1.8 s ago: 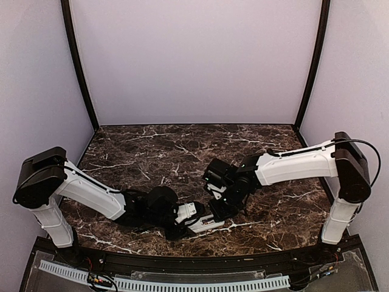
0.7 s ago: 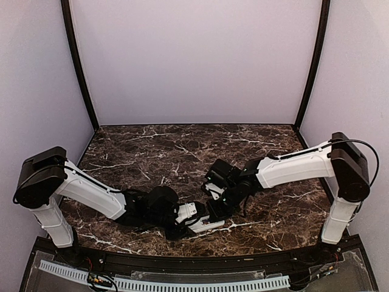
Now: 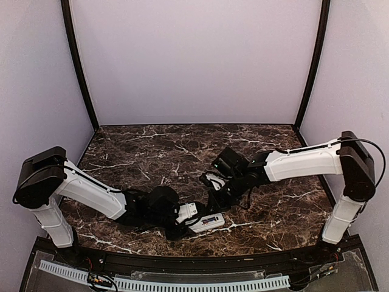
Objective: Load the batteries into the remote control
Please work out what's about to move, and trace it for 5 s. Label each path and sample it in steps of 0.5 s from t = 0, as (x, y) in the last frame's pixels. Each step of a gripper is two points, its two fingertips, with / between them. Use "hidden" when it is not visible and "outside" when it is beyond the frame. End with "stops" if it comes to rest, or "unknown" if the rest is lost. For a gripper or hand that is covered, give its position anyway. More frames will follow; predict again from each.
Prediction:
grey battery cover: hidden hidden (216, 204) (216, 204) (216, 204) (216, 204) (216, 201) (214, 197) (202, 205) (195, 210) (196, 211)
robot's left gripper: (190, 221)/(194, 233) (190, 221)/(194, 233) (188, 212)/(194, 234) (183, 198)/(192, 224) (182, 198)/(191, 224) (182, 198)/(191, 224) (182, 198)/(191, 223) (181, 191)/(187, 215) (187, 199)/(185, 220) (192, 205)/(191, 214) (193, 206)/(192, 210)
robot's right gripper: (206, 213)/(206, 213) (207, 222)/(207, 222) (208, 186)/(218, 182) (222, 196)/(226, 182) (223, 208)/(224, 197) (222, 206)/(222, 202) (223, 205)/(224, 200) (222, 200)/(222, 195) (210, 212)/(210, 206) (204, 215)/(203, 209) (204, 216)/(203, 209)

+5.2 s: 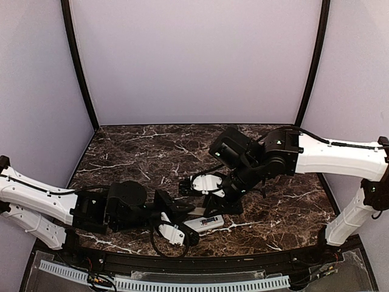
grey battery cover: (196, 211) (199, 207) (198, 189) (194, 172) (195, 163) (216, 179) (215, 174) (213, 171) (213, 170) (213, 170) (214, 167)
robot's left gripper: (194, 207)/(194, 209) (194, 205)/(194, 206) (191, 186)/(192, 187) (192, 180)/(192, 180) (197, 164)/(198, 165) (210, 177)/(210, 178) (209, 170)/(209, 170) (207, 167)/(207, 167) (208, 166)/(208, 166) (207, 164)/(207, 166) (200, 160)/(203, 174)
robot's right gripper: (205, 216)/(204, 210) (205, 219)/(204, 205) (228, 190)/(227, 148) (234, 170)/(234, 139) (222, 138)/(236, 136) (213, 151)/(227, 152) (212, 167)/(217, 168) (213, 165)/(215, 166) (210, 168)/(211, 169) (210, 167)/(210, 167) (214, 163)/(214, 164)

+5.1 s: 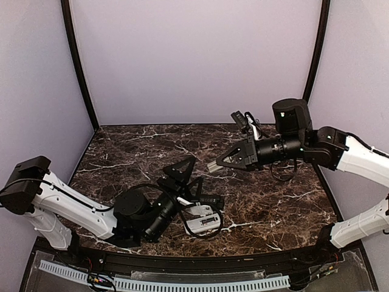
grey battery cover: (215, 166) (221, 180) (219, 199) (213, 207) (210, 214) (209, 218) stops
robot's left gripper: (195, 158)/(202, 177) (182, 193)/(193, 221) (176, 215)/(186, 238) (185, 221)/(192, 238) (188, 224)/(193, 236) stops
robot's right gripper: (218, 162)/(218, 162) (225, 174)/(225, 174) (220, 194)/(220, 194) (214, 203)/(214, 203) (212, 210)/(213, 210) (209, 213)/(210, 213) (209, 217)/(209, 217) stops

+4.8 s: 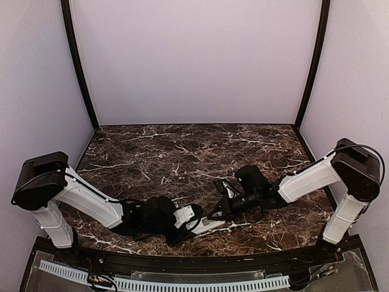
robot's left gripper: (190, 224)/(195, 235) (191, 223)/(196, 235) (192, 224)/(197, 236) (192, 224)/(197, 236) (192, 224)/(197, 235) (192, 224)/(198, 235) (202, 220)/(209, 234) (204, 220)/(209, 231) (209, 217)/(215, 232) (213, 215)/(218, 226) (212, 217)/(215, 224)

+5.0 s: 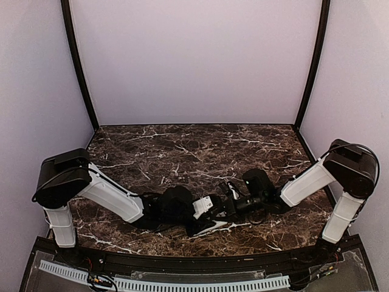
robot's right gripper: (212, 218)/(212, 218) (212, 218)/(212, 218) (212, 217)/(215, 219) (216, 210)/(222, 211) (222, 212)/(224, 212) (219, 213)/(221, 213) (219, 215)/(220, 215) (219, 215)/(219, 215) (217, 215)/(218, 215) (217, 215)/(220, 215) (219, 220)/(222, 220)

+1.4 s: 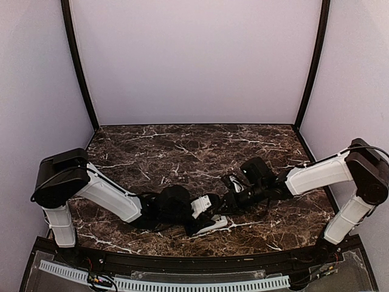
robot's left gripper: (212, 218)/(214, 224) (212, 219)/(214, 224) (212, 219)/(214, 224) (211, 219)/(213, 224) (212, 219)/(214, 225) (212, 219)/(213, 225) (211, 219)/(213, 225) (211, 219)/(213, 225) (209, 218)/(212, 230) (204, 219)/(209, 234) (199, 216)/(204, 234)
robot's right gripper: (215, 211)/(220, 213) (222, 212)/(225, 212) (219, 212)/(221, 212) (219, 214)/(220, 214) (219, 215)/(219, 215) (217, 215)/(218, 215) (217, 215)/(219, 215) (219, 219)/(222, 219) stops

